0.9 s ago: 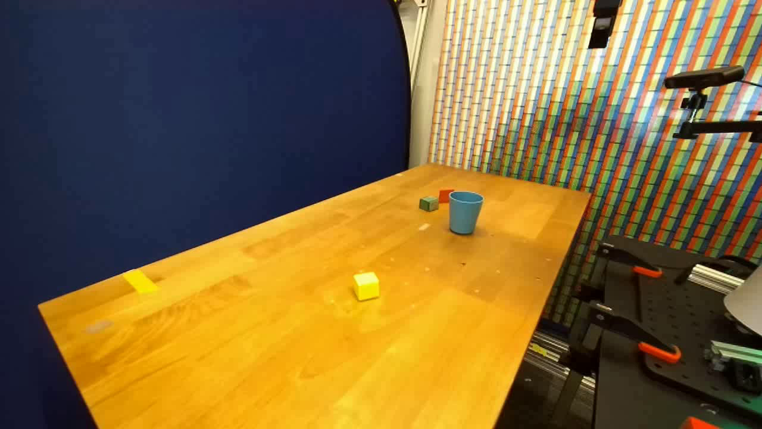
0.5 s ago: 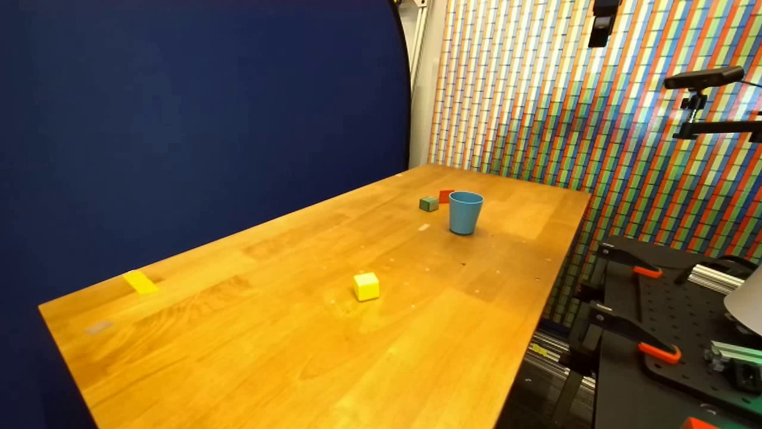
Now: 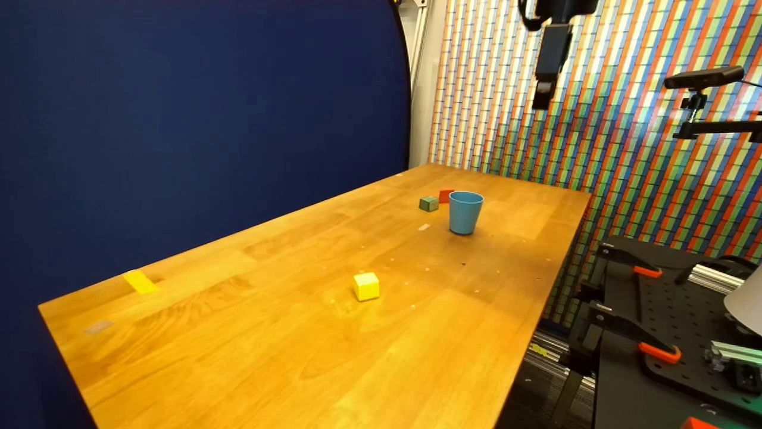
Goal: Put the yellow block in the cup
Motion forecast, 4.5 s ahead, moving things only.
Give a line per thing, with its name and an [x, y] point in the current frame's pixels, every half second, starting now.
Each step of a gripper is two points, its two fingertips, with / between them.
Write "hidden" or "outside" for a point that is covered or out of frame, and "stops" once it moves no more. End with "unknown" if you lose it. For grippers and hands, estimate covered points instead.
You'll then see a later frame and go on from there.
yellow block: [367, 286] [367, 286] [367, 286] [356, 285] [351, 286] [365, 257] [379, 227] [394, 200] [422, 194] [450, 188]
gripper: [545, 98]/[539, 109] [480, 191]/[475, 206] [419, 243]/[411, 262] [385, 270]/[374, 291] [369, 277]/[356, 298] [359, 290]/[351, 306] [358, 282]/[353, 292] [402, 202]/[395, 209] [449, 186]/[440, 191] [463, 185]/[453, 189]

